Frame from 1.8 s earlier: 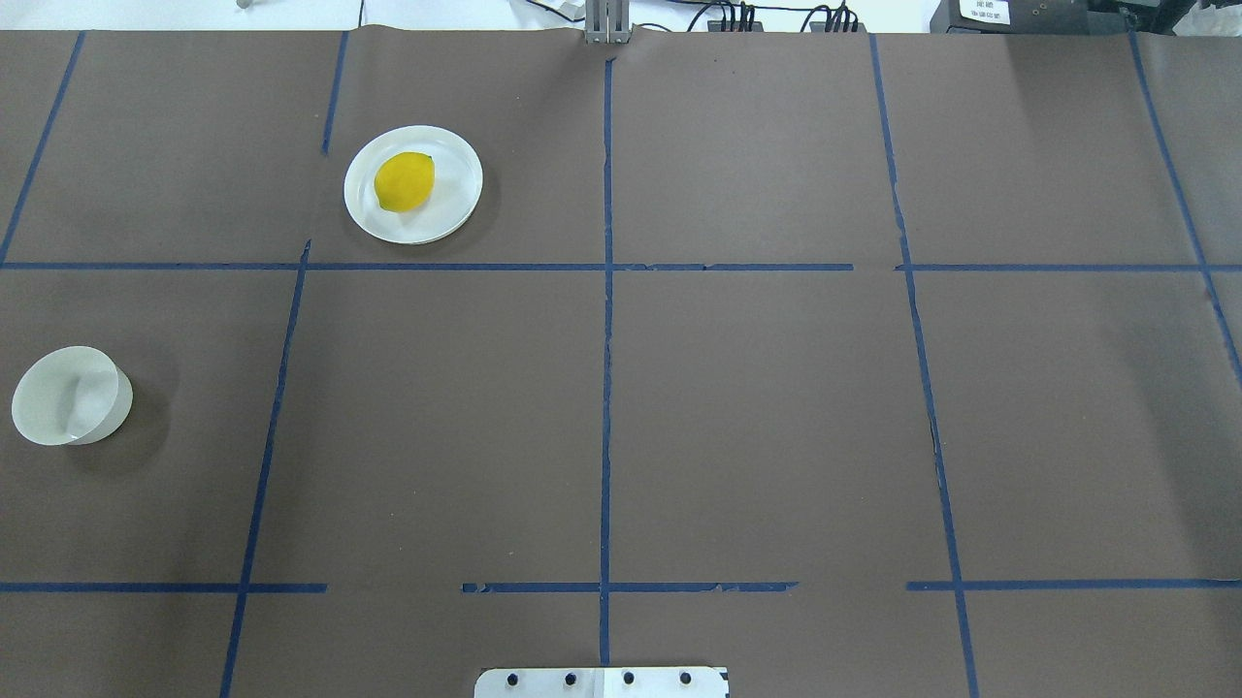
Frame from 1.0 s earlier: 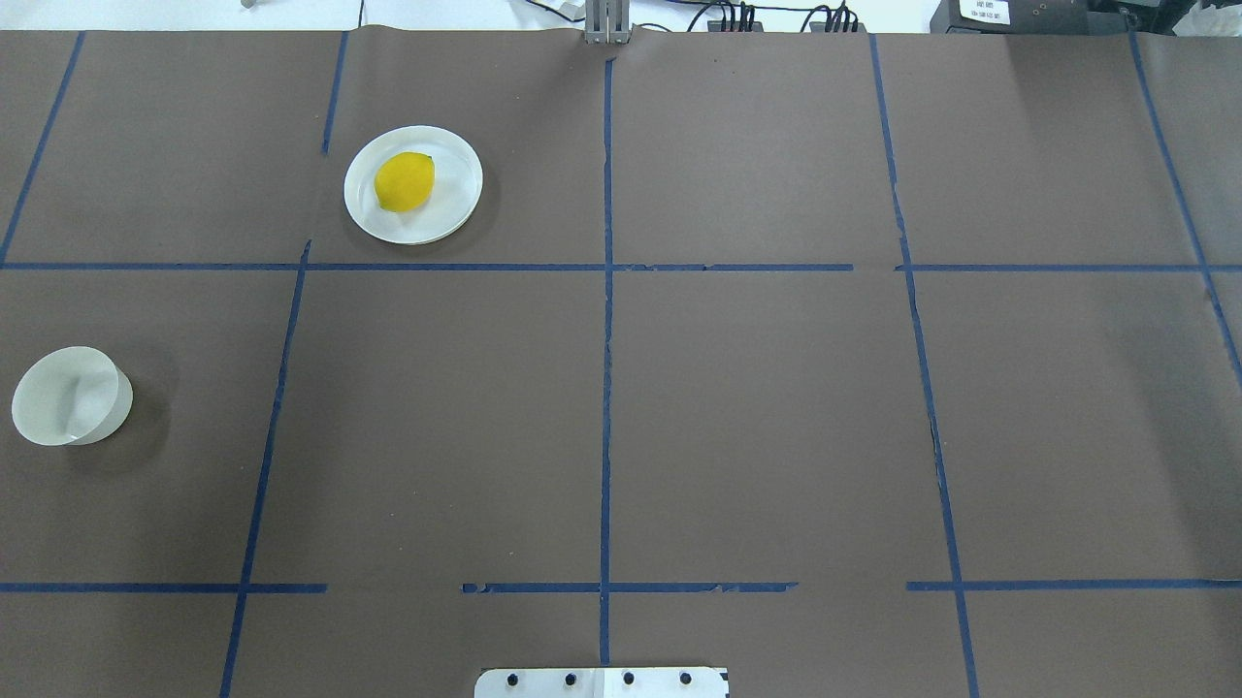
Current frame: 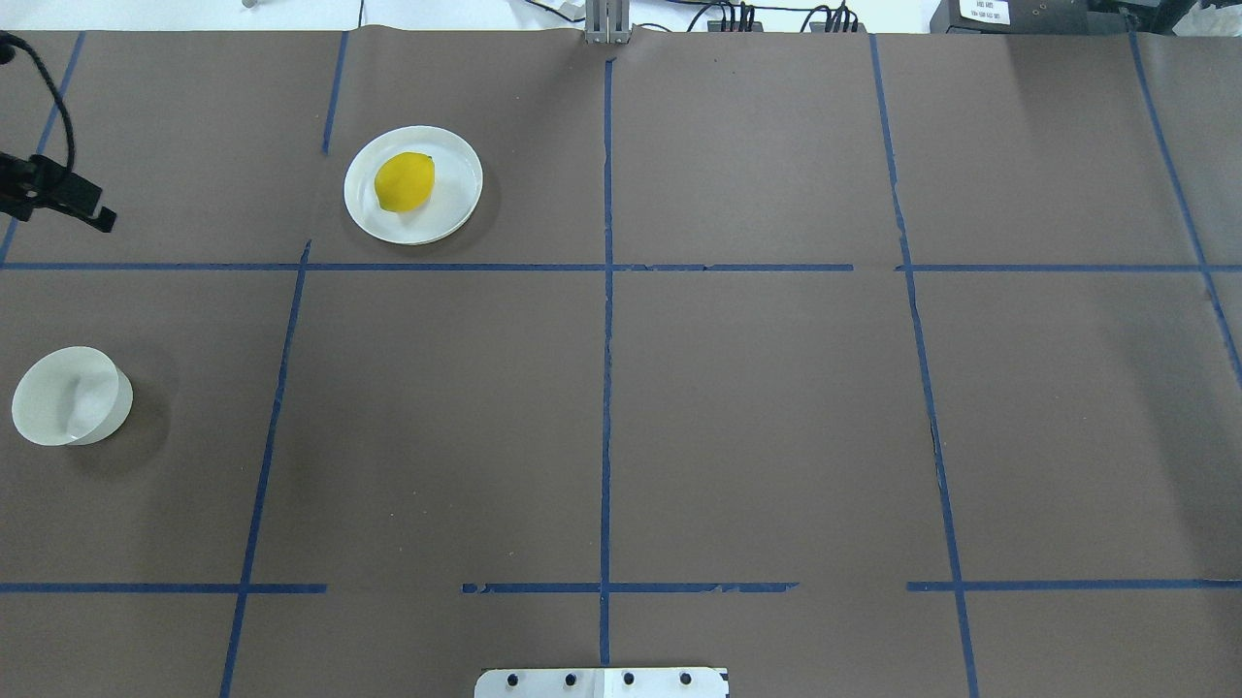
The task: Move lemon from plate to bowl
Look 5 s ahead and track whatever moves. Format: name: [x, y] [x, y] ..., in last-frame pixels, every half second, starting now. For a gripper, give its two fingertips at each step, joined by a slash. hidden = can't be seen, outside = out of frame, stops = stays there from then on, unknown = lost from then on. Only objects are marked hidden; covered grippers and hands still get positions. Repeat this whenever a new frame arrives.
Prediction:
yellow lemon: [404, 182] [404, 182] [404, 182] [403, 183] [401, 183] [400, 184] [400, 184] [402, 183] [366, 170] [283, 212] [173, 282]
black robot gripper: [109, 227]/[23, 215] [228, 204]/[148, 194] [348, 181]/[273, 173] [417, 173]/[346, 165] [426, 181]/[356, 173] [434, 189]/[366, 182] [435, 190]/[368, 182] [432, 189]/[374, 180] [396, 175]/[339, 166] [316, 215]/[256, 206] [209, 285]/[155, 271]

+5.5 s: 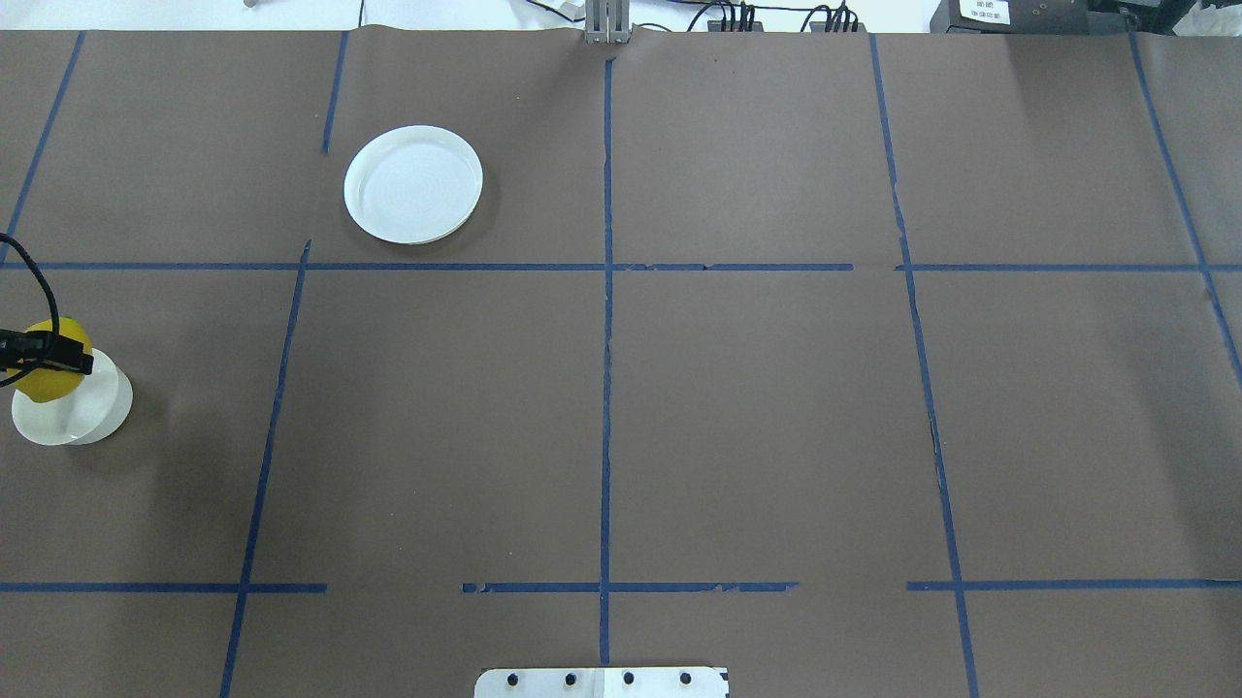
yellow lemon: [50, 361] [63, 382] [71, 398] stops
black robot gripper: [89, 364]/[47, 343] [87, 379]/[48, 364] [83, 387]/[45, 375] [75, 376]/[34, 365] outside outside outside outside outside outside outside

